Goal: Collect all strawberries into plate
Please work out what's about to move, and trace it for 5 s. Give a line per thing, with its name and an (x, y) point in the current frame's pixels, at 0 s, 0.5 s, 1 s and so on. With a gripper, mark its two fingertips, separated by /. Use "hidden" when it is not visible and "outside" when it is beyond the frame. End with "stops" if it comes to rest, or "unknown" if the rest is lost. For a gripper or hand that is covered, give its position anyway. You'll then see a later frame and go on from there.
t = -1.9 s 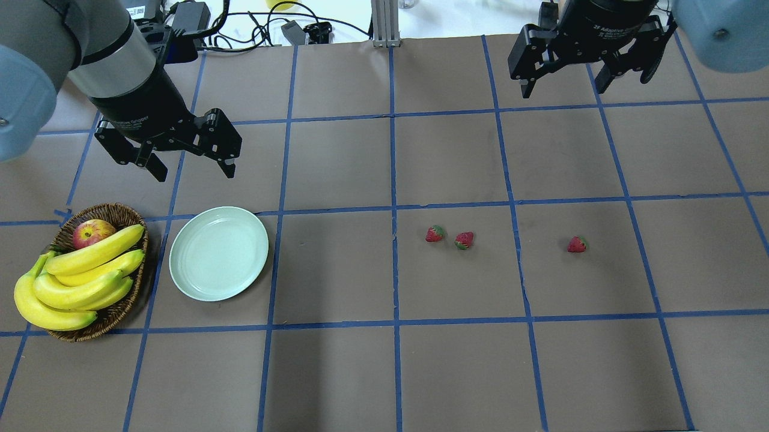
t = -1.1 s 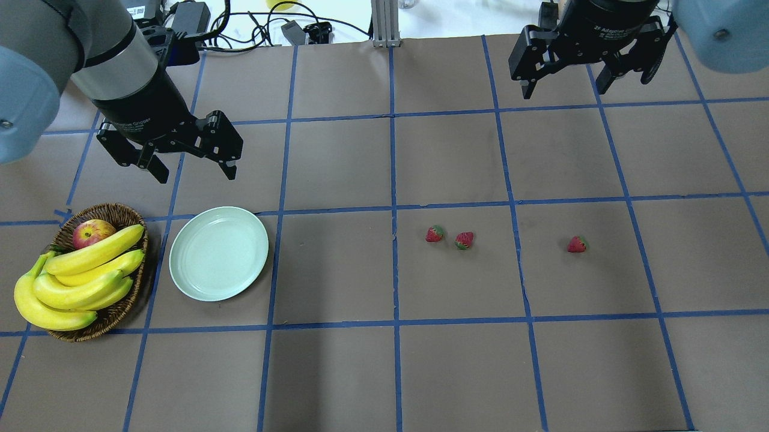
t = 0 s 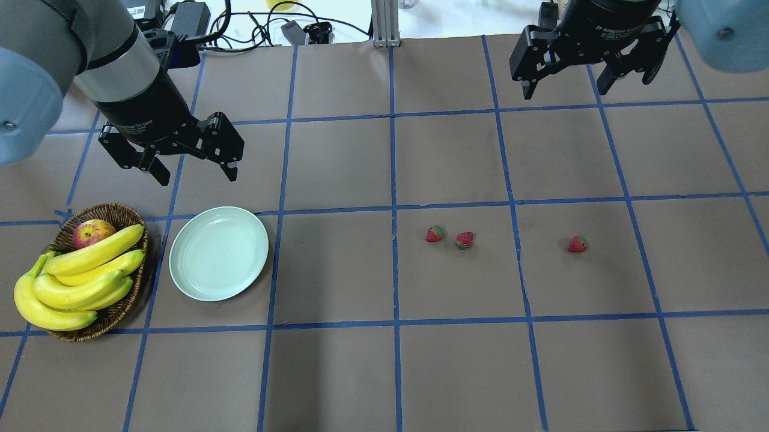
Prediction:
red strawberry: (435, 234) (435, 234) (435, 234) (435, 234) (435, 234) (435, 234) (435, 234) (435, 234) (435, 234) (432, 233) (407, 223)
robot's right gripper: (529, 95)/(598, 91) (529, 96)/(598, 92) (527, 99)/(595, 94) (513, 125)/(575, 121) (476, 191)/(529, 189) (420, 231)/(466, 234) (407, 221)/(450, 226) (412, 226)/(451, 229) (416, 235)/(451, 238) (425, 238)/(440, 239) (396, 228)/(411, 230)

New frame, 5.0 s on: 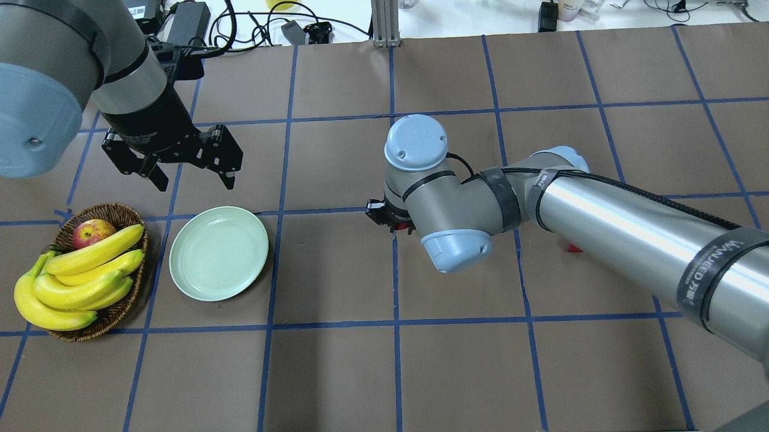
red strawberry: (407, 223) (356, 240) (334, 249) (328, 248) (322, 244) stops
red strawberry: hidden (464, 240) (464, 240) (464, 240) (464, 240) (464, 240) (464, 240) (439, 237) (400, 244) (358, 253) (351, 254)
robot's right gripper: (396, 228)/(411, 230) (343, 247)/(358, 251) (328, 256)/(348, 261) (355, 241)/(399, 249) (429, 217)/(474, 227) (447, 228)/(490, 236) (449, 239)/(480, 245) (442, 237)/(456, 241) (370, 251)/(385, 257) (342, 252)/(357, 259) (365, 237)/(405, 247)

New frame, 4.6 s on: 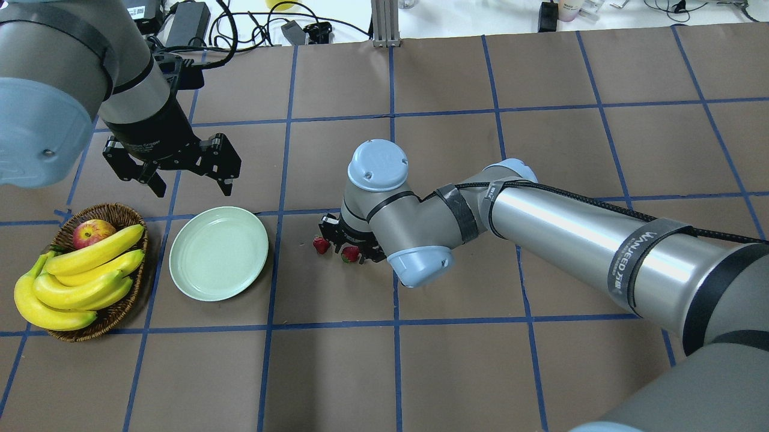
red strawberry: hidden hidden hidden hidden hidden (577, 245) (576, 245) (550, 241) (435, 233) (390, 237) (349, 242)
robot's right gripper: (343, 250)/(360, 258) (376, 233)/(419, 241) (464, 216)/(510, 218) (521, 238)/(568, 238) (554, 242)/(600, 244) (556, 243)/(596, 246) (566, 246)/(583, 247) (542, 242)/(559, 243) (427, 232)/(443, 237) (340, 227)/(356, 233) (329, 238)/(344, 243)

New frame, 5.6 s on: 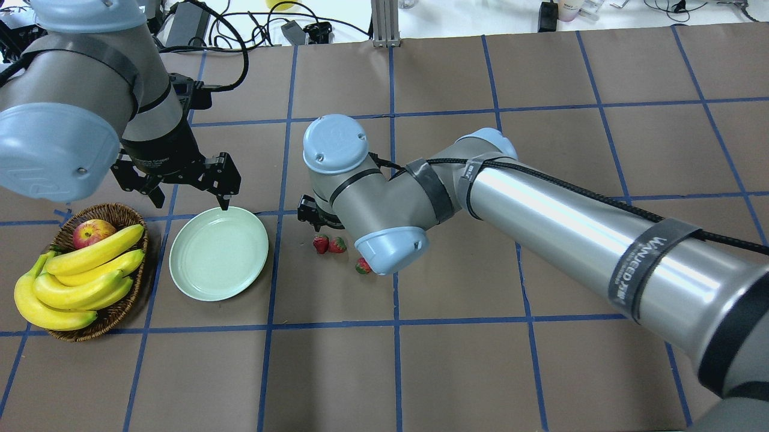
robot's left gripper: (164, 204)/(224, 205) (162, 201)/(222, 201) (173, 197)/(231, 195) (221, 193)/(274, 189) (256, 213)/(303, 211) (281, 227)/(324, 225) (303, 237)/(344, 237) (306, 245)/(346, 246) (307, 247)/(346, 248) (315, 249)/(342, 249) (321, 237)/(331, 237)
robot's right gripper: (324, 226)/(367, 238) (405, 161)/(457, 168) (475, 130)/(534, 133) (488, 114)/(555, 116) (498, 116)/(570, 116) (502, 116)/(574, 115) stops

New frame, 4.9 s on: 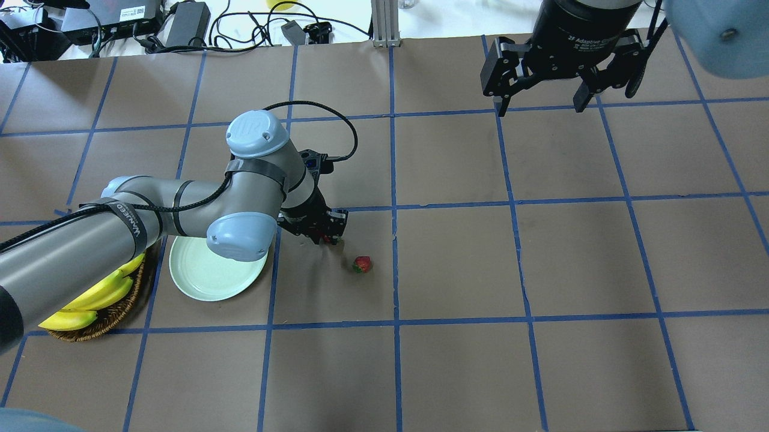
red strawberry: (323, 236) (320, 230) (320, 228) (320, 228) (319, 229) (318, 229) (322, 233) (324, 234) (323, 228) (293, 219) (239, 225)
red strawberry: (334, 241) (333, 238) (333, 236) (333, 236) (333, 236) (333, 235) (335, 233) (342, 228) (356, 217) (367, 215) (367, 215)
robot's left gripper: (317, 241)/(336, 241) (326, 233)/(327, 232) (316, 235)/(340, 234) (309, 231)/(347, 234) (310, 232)/(347, 241) (311, 233)/(347, 242) (312, 232)/(347, 241) (324, 239)/(338, 243) (323, 233)/(337, 236) (288, 209)/(302, 212) (216, 207)/(230, 209)

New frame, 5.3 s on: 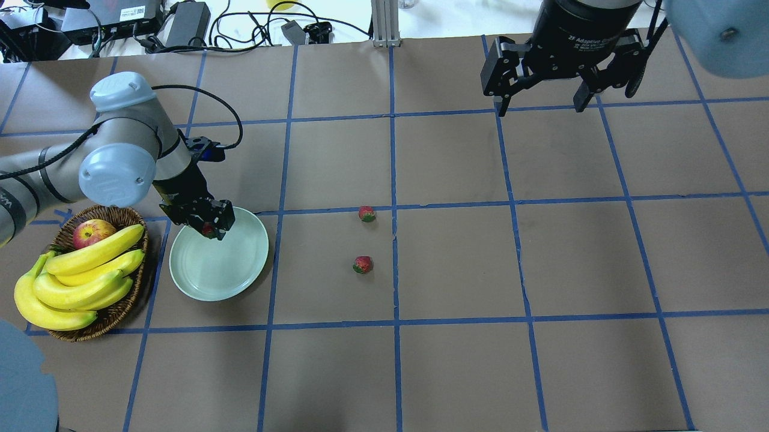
red strawberry: (367, 215) (367, 215) (367, 215) (367, 215) (367, 215) (367, 215) (367, 215) (367, 215) (361, 212) (337, 197) (313, 182)
robot's left gripper: (210, 236)/(223, 238) (208, 249)/(223, 250) (199, 225)/(238, 229) (267, 197)/(308, 194) (318, 197)/(358, 184) (338, 217)/(374, 197) (342, 224)/(375, 205) (345, 228)/(375, 210) (349, 229)/(375, 214) (356, 219)/(369, 212) (323, 188)/(338, 182)

